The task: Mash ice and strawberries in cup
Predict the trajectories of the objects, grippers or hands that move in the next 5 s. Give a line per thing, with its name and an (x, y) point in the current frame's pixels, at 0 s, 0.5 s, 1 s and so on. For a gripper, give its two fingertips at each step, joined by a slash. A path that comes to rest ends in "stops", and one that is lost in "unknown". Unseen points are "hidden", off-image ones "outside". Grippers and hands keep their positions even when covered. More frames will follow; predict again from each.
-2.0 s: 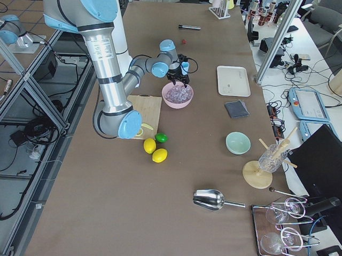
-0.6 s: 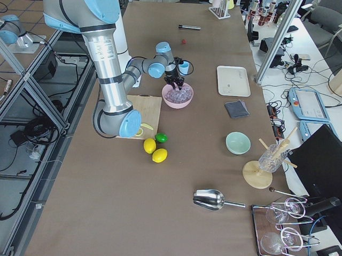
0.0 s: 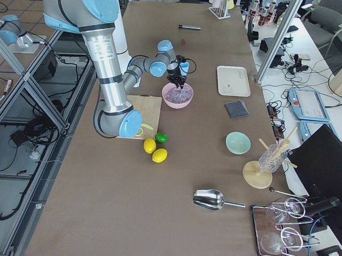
ice cube: (180, 89) (182, 78) (185, 67) hidden hidden hidden hidden hidden hidden hidden hidden
robot's right gripper: (178, 88)/(181, 89) (182, 80)/(185, 81) (184, 65)/(187, 66) (183, 59)/(185, 60) (182, 58)/(185, 60) (183, 58)/(189, 61) (188, 68)/(197, 73) (191, 82)/(202, 84) (186, 87)/(197, 89) (179, 86)/(189, 88) (178, 87)/(187, 90)

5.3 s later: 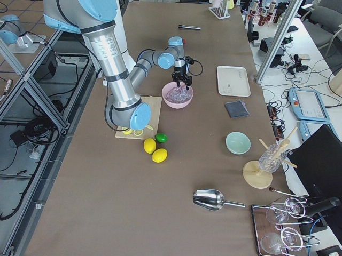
ice cube: (184, 90) (185, 90) (186, 87) (188, 82) (188, 76) (185, 66) hidden hidden hidden hidden hidden
robot's left gripper: outside outside outside outside outside outside outside outside outside outside (192, 6)/(192, 9)
robot's right gripper: (179, 88)/(187, 90) (181, 88)/(189, 90) (183, 89)/(188, 90) (186, 85)/(189, 86) (187, 73)/(189, 74) (183, 63)/(186, 64) (182, 62)/(184, 63) (182, 61)/(184, 63) (182, 59)/(189, 63) (195, 71)/(203, 76) (207, 89)/(218, 94)

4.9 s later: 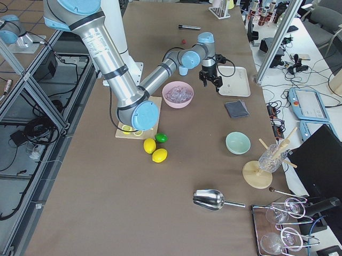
red strawberry: (184, 41) (184, 41) (184, 41) (184, 41) (184, 41) (186, 43) (189, 45) (187, 49) (186, 54) (185, 56) hidden
robot's left gripper: (193, 3)/(193, 6) (190, 18)/(190, 22) (185, 35)/(185, 40) (183, 42)/(182, 47) (183, 44)/(182, 48) (184, 45)/(184, 47) (190, 48)/(189, 50) (188, 53)/(188, 55) (184, 57)/(184, 59) (183, 59)/(183, 61) (183, 60)/(183, 61)
robot's right gripper: (205, 86)/(216, 90) (212, 100)/(225, 106) (215, 114)/(229, 122) (215, 122)/(229, 131) (216, 123)/(230, 132) (217, 124)/(230, 133) (218, 131)/(231, 141) (221, 146)/(234, 159) (216, 157)/(228, 173) (208, 170)/(217, 188) (211, 171)/(215, 190)

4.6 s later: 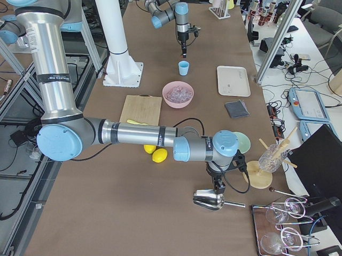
robot's left gripper: (183, 59)/(183, 61) (183, 60)/(183, 62) (184, 62)/(184, 64) (184, 62)/(184, 65) (184, 61)/(184, 65) (187, 56)/(188, 62) (191, 47)/(191, 52) (196, 33)/(195, 38) (200, 25)/(199, 30) (200, 24)/(199, 28) (195, 28)/(194, 32)
robot's right gripper: (208, 171)/(216, 189) (212, 171)/(215, 190) (212, 173)/(215, 192) (211, 173)/(215, 192) (213, 172)/(216, 191) (220, 168)/(221, 187) (218, 170)/(219, 189) (218, 171)/(218, 190) stops

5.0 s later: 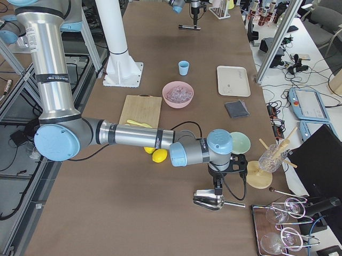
steel muddler with black tip: (189, 27) (189, 27) (192, 28) (197, 28) (202, 29) (207, 35) (207, 36) (207, 36) (204, 37) (202, 39) (201, 42)
robot's left gripper: (194, 28)/(194, 32) (193, 30)/(192, 34) (191, 32)/(191, 34) (193, 32)/(193, 33) (204, 34)/(203, 35) (210, 40)/(209, 41) (214, 42)/(213, 42) (211, 38)/(209, 38) (208, 37)/(205, 37) (209, 39)/(206, 39) (206, 43)/(203, 43)

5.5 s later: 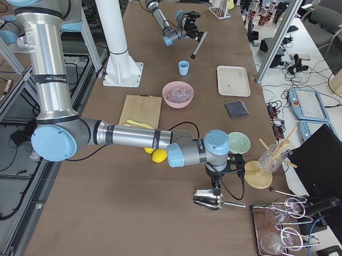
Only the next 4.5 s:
steel muddler with black tip: (199, 45) (193, 49) (189, 52) (189, 54) (190, 51) (191, 51) (191, 47) (193, 40) (200, 28) (206, 17)
robot's left gripper: (201, 45)/(198, 45) (195, 48)/(192, 48) (191, 51)/(187, 51) (191, 53)/(188, 54) (192, 50)/(189, 50) (193, 50)/(190, 51) (190, 53)/(187, 54) (195, 41)/(192, 41) (205, 33)/(203, 33) (212, 20)/(212, 20)

